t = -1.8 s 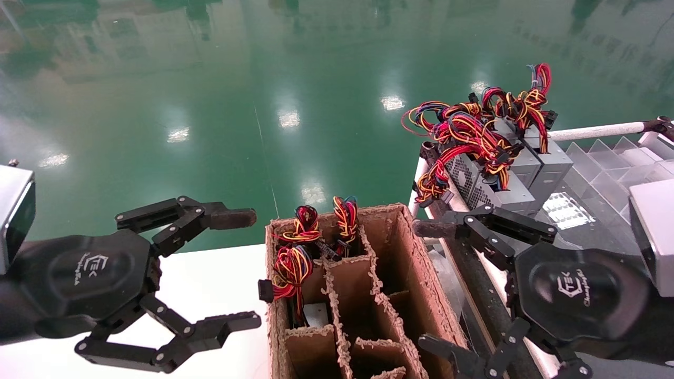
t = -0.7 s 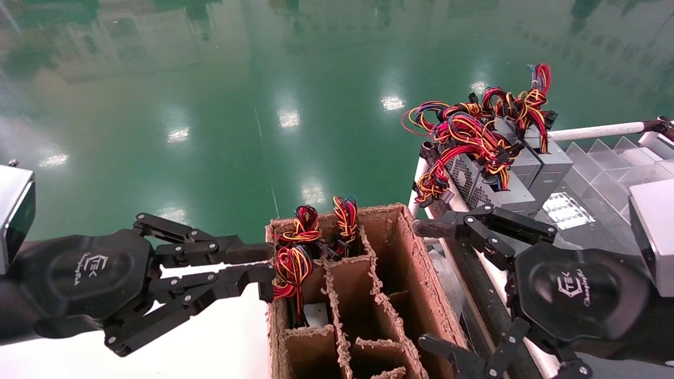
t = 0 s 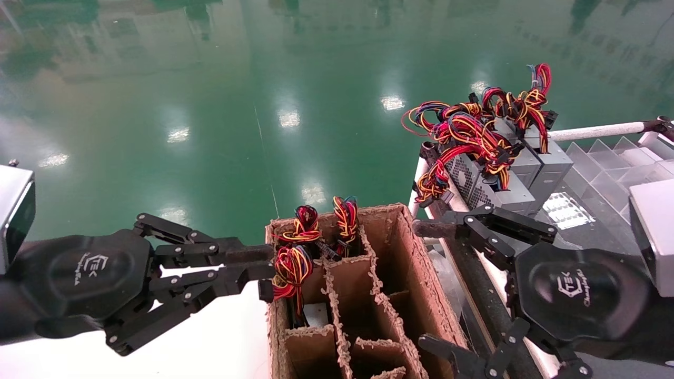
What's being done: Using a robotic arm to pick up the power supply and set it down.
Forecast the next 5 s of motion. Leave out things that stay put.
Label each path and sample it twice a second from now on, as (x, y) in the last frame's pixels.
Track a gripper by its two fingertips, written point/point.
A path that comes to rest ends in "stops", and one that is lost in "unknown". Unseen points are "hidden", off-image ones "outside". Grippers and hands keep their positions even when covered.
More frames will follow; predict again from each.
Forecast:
grey power supply with coloured cables: (309, 311) (309, 311) (309, 311) (309, 311) (309, 311) (309, 311) (308, 311) (307, 314) (307, 320) (328, 319) (410, 276)
robot's left gripper: (275, 266)/(275, 256) (273, 280)/(272, 244) (263, 306)/(263, 224) (254, 322)/(255, 215) stops
robot's right gripper: (407, 342)/(413, 248) (396, 303)/(410, 237) (365, 295)/(382, 243) (338, 273)/(358, 231) (285, 275)/(309, 237) (275, 292)/(298, 254) (283, 290)/(301, 260) (287, 282)/(295, 269) (288, 284)/(290, 281) (303, 261)/(304, 259) (368, 174)/(369, 172)

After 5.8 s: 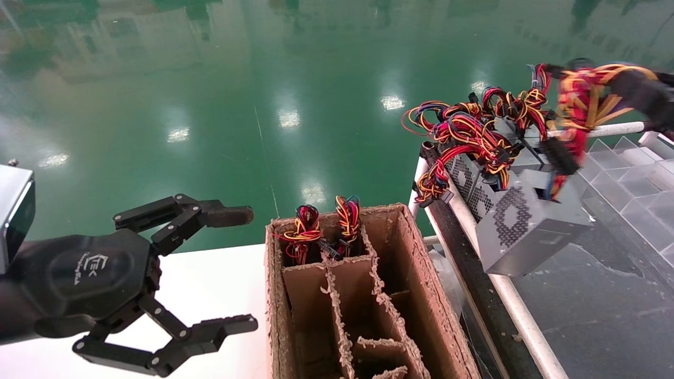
grey power supply with coloured cables: (540, 206) (587, 222) (570, 218) (560, 215) (540, 228) (552, 218) (559, 198) (550, 191) (544, 190) (545, 189) (557, 189)
robot's right gripper: (586, 92)/(587, 91) (665, 105)/(666, 104) (635, 121)/(637, 120) (610, 117)/(612, 116) (572, 146)/(574, 145) (585, 128)/(586, 127) (589, 96)/(591, 96) (558, 91)/(559, 90) (552, 92)/(553, 91) (568, 94)/(570, 93) (586, 90)/(588, 90)

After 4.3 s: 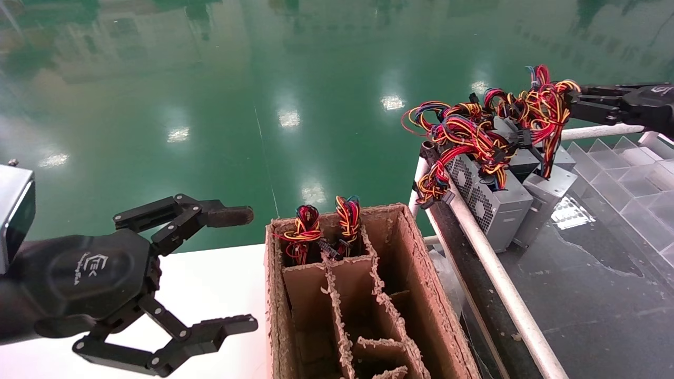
grey power supply with coloured cables: (540, 189) (552, 189) (553, 190) (545, 193) (546, 193) (547, 193) (549, 194) (554, 199) (552, 200) (545, 198) (539, 196)
robot's right gripper: (560, 95)/(561, 94) (581, 90)/(583, 90) (582, 97)/(584, 96) (566, 102)/(568, 101) (586, 105)/(587, 104) (593, 105)/(594, 104) (582, 107)/(584, 106) (599, 114)/(601, 113) (596, 114)/(597, 112) (570, 104)/(572, 103) (560, 105)/(562, 104)

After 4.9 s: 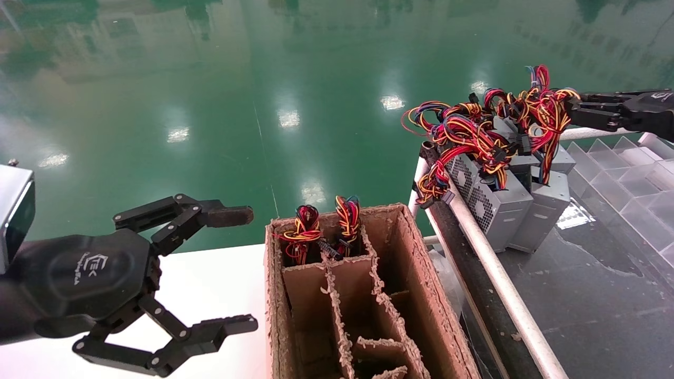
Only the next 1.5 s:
robot's right gripper: (560, 105)/(562, 104) (560, 105)/(565, 102) (567, 86)/(585, 76) (529, 104)/(555, 81)

